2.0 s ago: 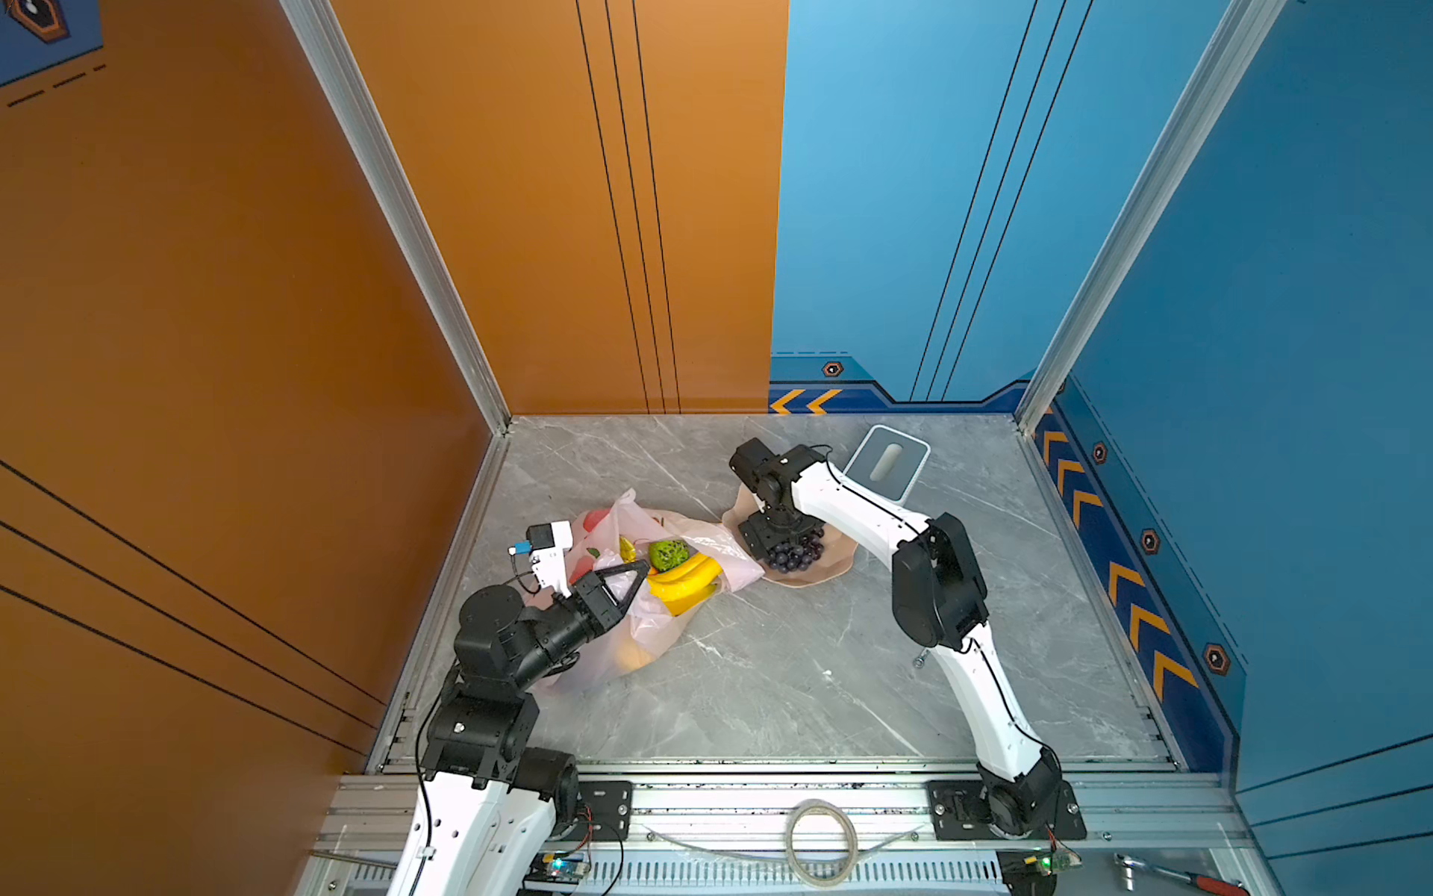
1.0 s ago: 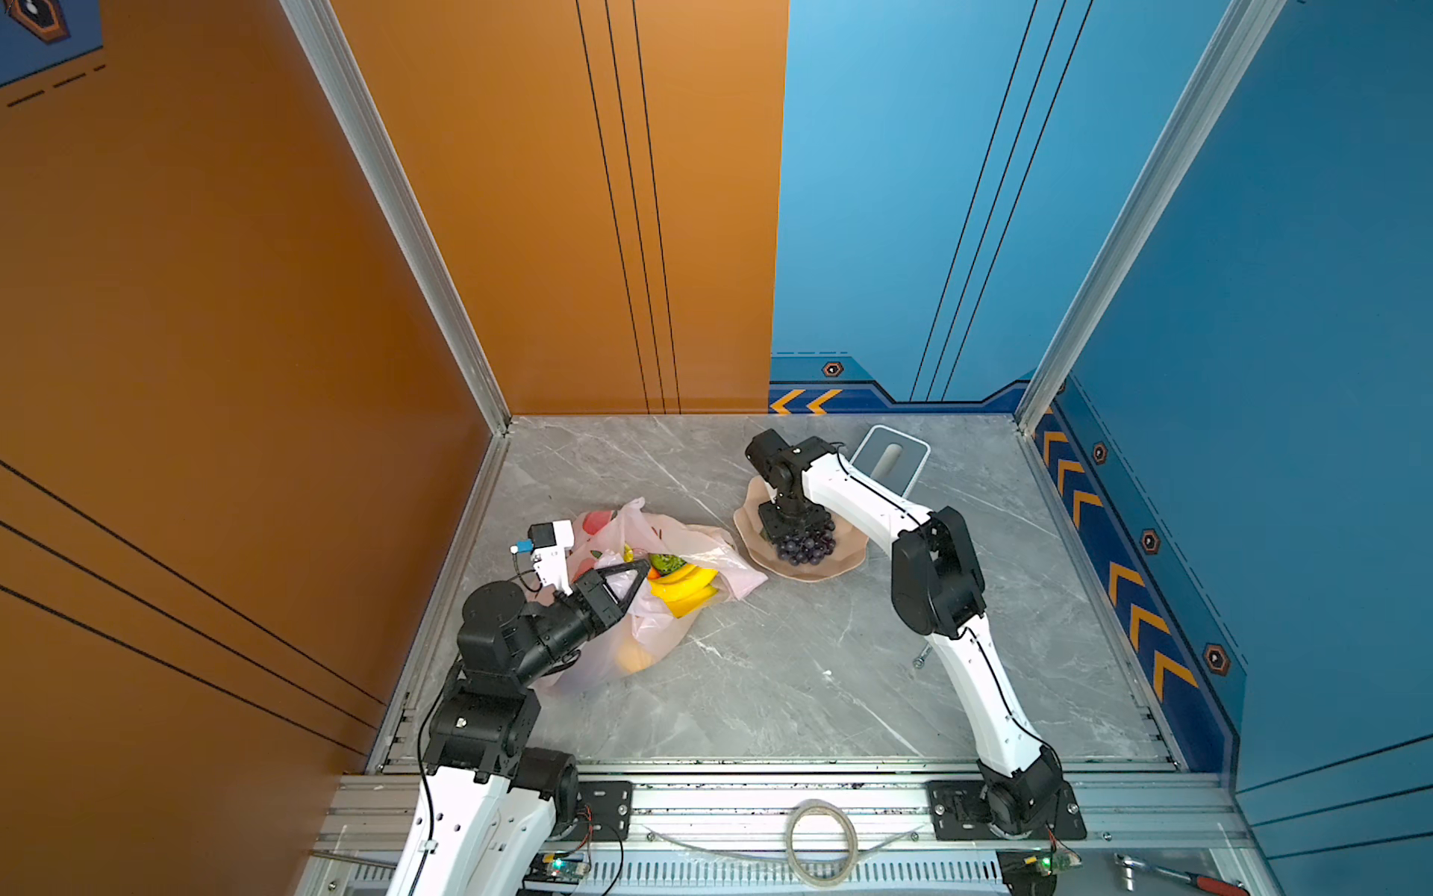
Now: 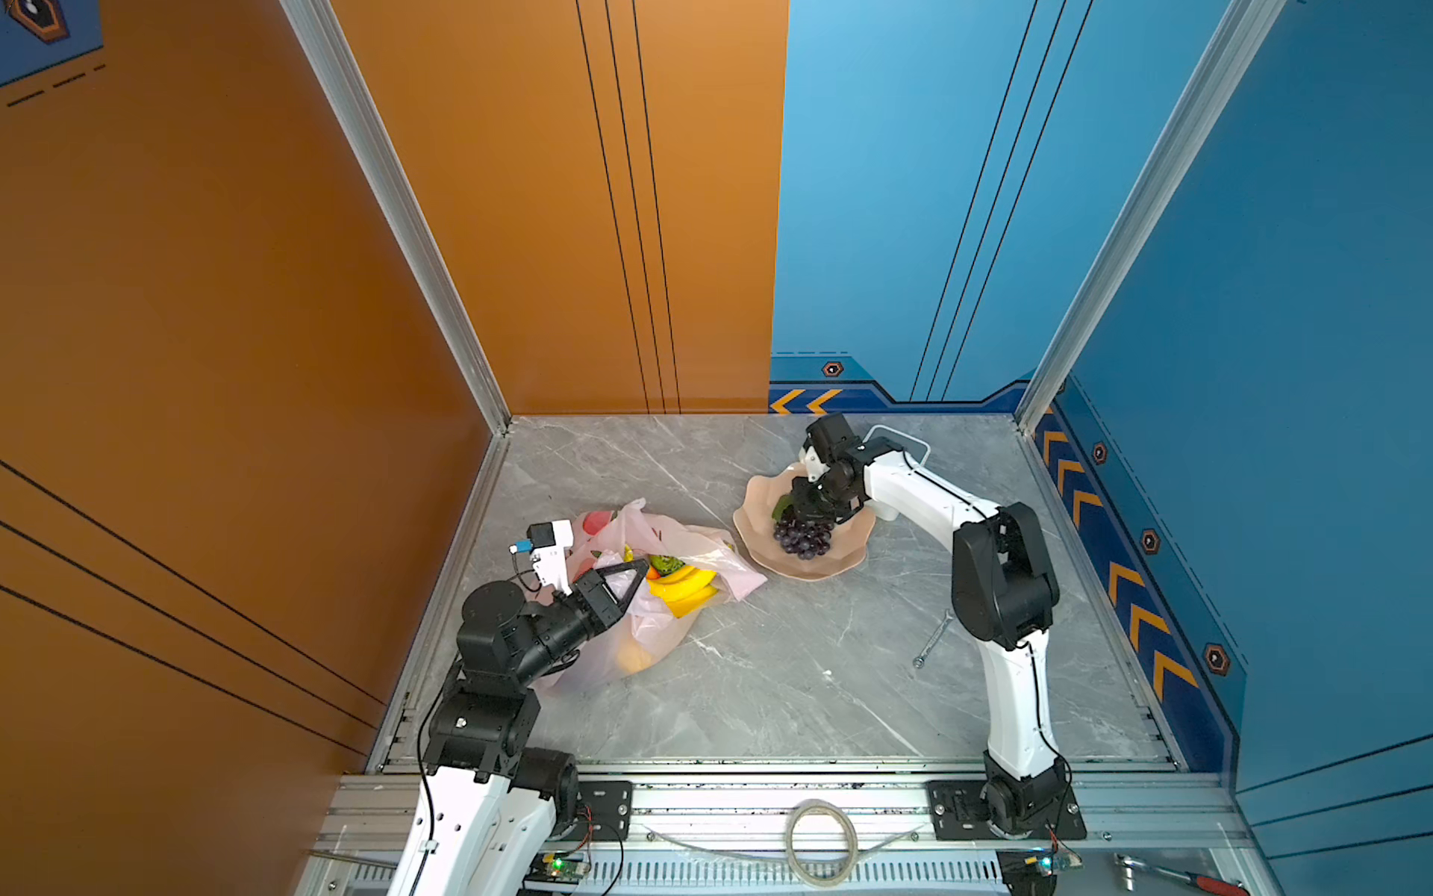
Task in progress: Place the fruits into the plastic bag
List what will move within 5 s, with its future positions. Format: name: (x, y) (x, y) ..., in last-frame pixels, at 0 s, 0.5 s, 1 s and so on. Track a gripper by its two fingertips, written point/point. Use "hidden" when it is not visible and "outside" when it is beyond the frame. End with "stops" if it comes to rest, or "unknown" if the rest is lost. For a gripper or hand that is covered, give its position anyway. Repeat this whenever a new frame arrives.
bunch of purple grapes: (802, 529) (802, 506) (803, 483) (782, 477) (733, 500) (683, 522) (654, 547) (653, 576) (649, 589) hidden hidden
robot's right gripper: (792, 515)/(801, 516) (798, 486)/(805, 488) (807, 461)/(813, 464) (801, 430)/(806, 433) (751, 421)/(755, 424) (673, 472)/(678, 474) (648, 522)/(653, 524) (644, 567)/(650, 568) (630, 603)/(636, 604) (597, 607)/(607, 609) (582, 614)/(613, 620)

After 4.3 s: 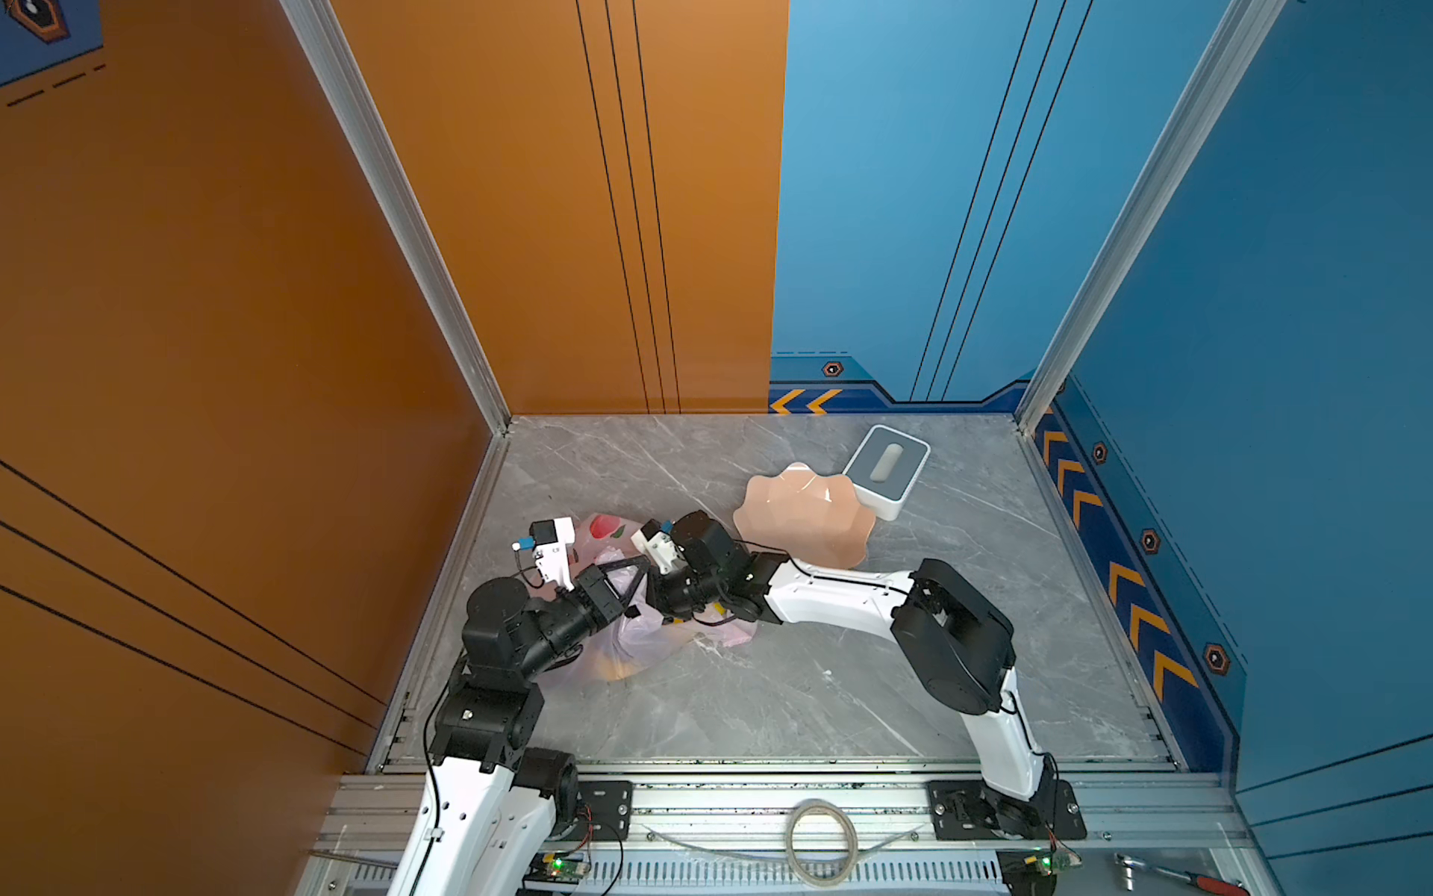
robot's right gripper: (610, 612)/(616, 613) (581, 611)/(607, 617) (583, 616)/(616, 621) (599, 609)/(636, 609) (652, 607)/(696, 595) (686, 605)/(733, 585) (710, 604)/(757, 581) (738, 604)/(784, 575) (746, 604)/(782, 581) (767, 589)/(769, 588) (749, 554)/(751, 553)

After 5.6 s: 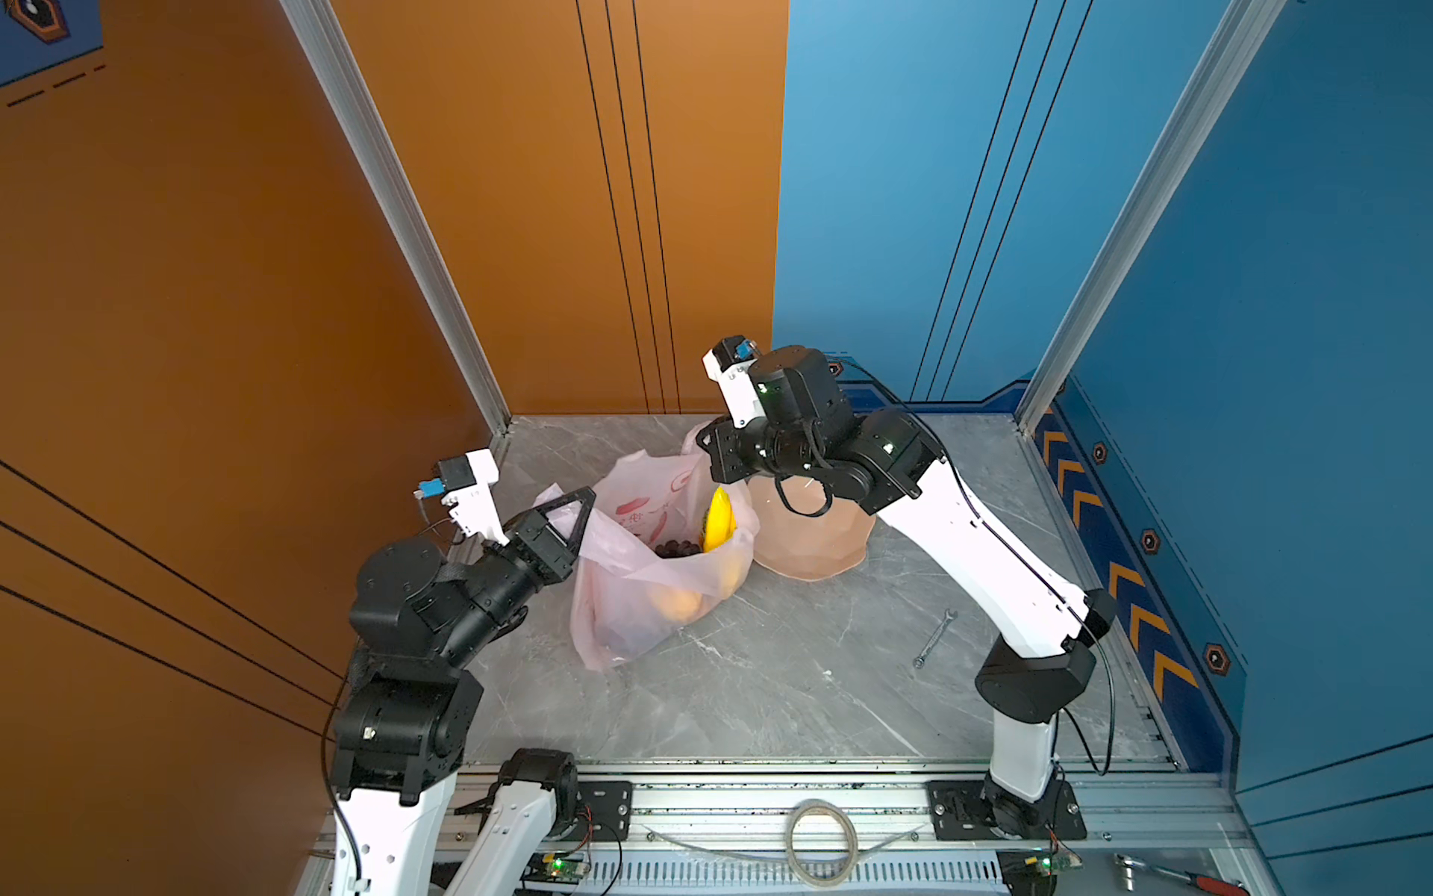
bunch of purple grapes: (672, 553) hidden hidden hidden hidden hidden (600, 643) stops
pink plastic bag: (658, 556) (622, 578) (647, 513) (646, 534) (645, 556) (667, 578) (674, 575) (684, 573) stops
yellow bananas: (716, 535) (690, 573) (683, 506) (689, 526) (696, 545) (723, 564) (739, 571) (756, 580) stops
robot's left gripper: (590, 492)/(591, 492) (555, 499)/(556, 498) (564, 514)/(566, 513) (559, 502)/(561, 501) (612, 457)/(613, 456) (705, 466)/(706, 466) (709, 475)/(733, 458) (649, 500)/(697, 480) (584, 539)/(639, 519) (521, 563)/(583, 545) (483, 570)/(553, 546)
robot's right gripper: (700, 438)/(702, 437) (684, 424)/(686, 423) (639, 400)/(641, 400) (667, 408)/(669, 408) (673, 410)/(675, 410) (735, 453)/(737, 454) (734, 444)/(766, 452) (745, 450)/(795, 454) (786, 440)/(845, 440) (892, 443)/(957, 446) (964, 478)/(1033, 491)

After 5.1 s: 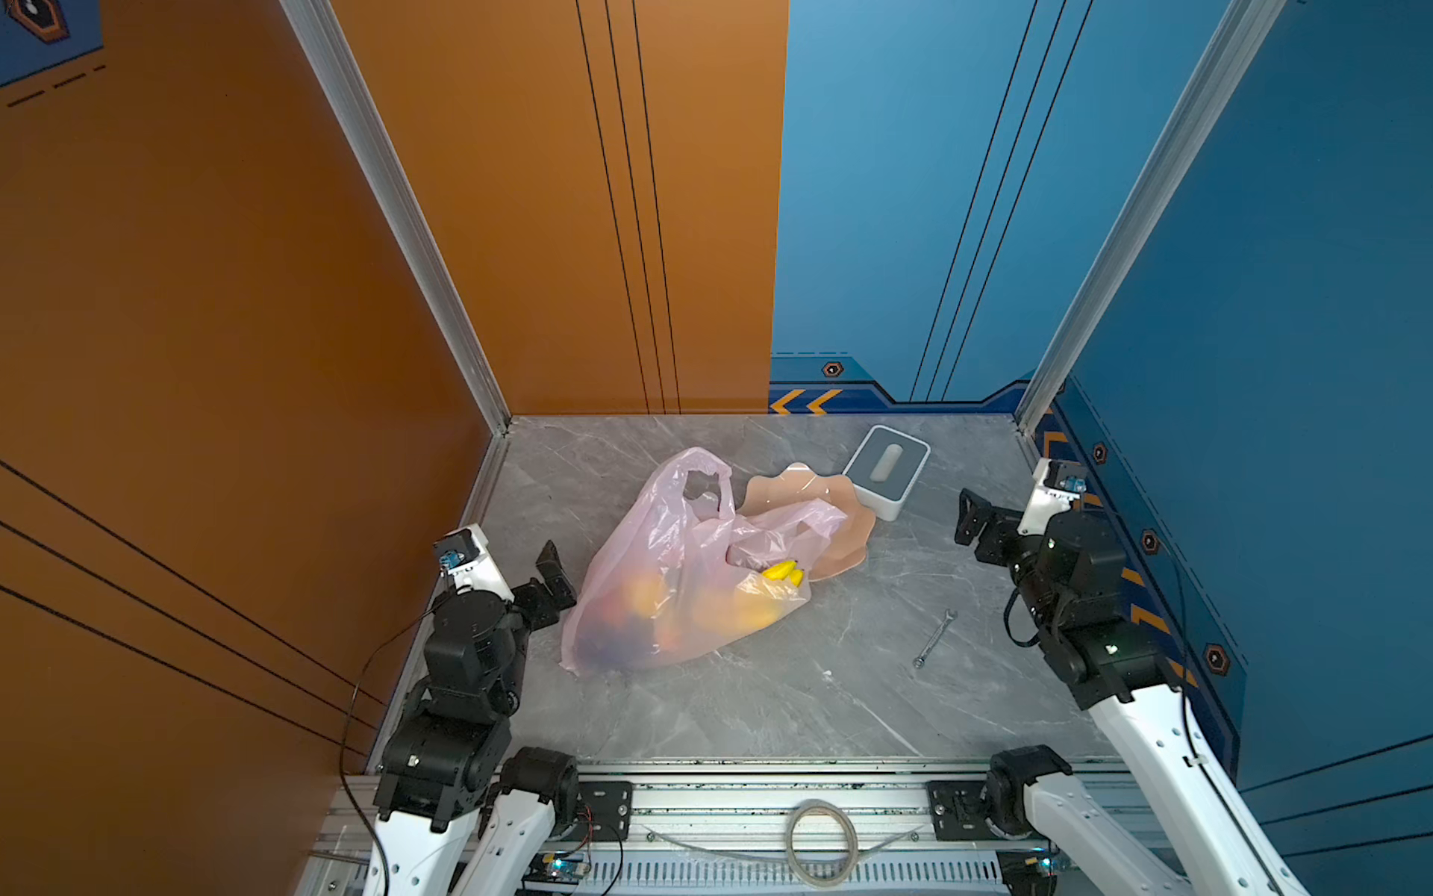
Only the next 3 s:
robot's left gripper: (480, 569)/(551, 545) (471, 575)/(540, 549) (480, 577)/(543, 552) (509, 569)/(564, 550) (571, 547)/(625, 548) (551, 541)/(605, 535) (551, 541)/(606, 535)
robot's right gripper: (966, 494)/(1034, 507) (968, 522)/(1031, 537) (955, 530)/(1014, 544) (942, 534)/(999, 545) (935, 537)/(992, 545) stops

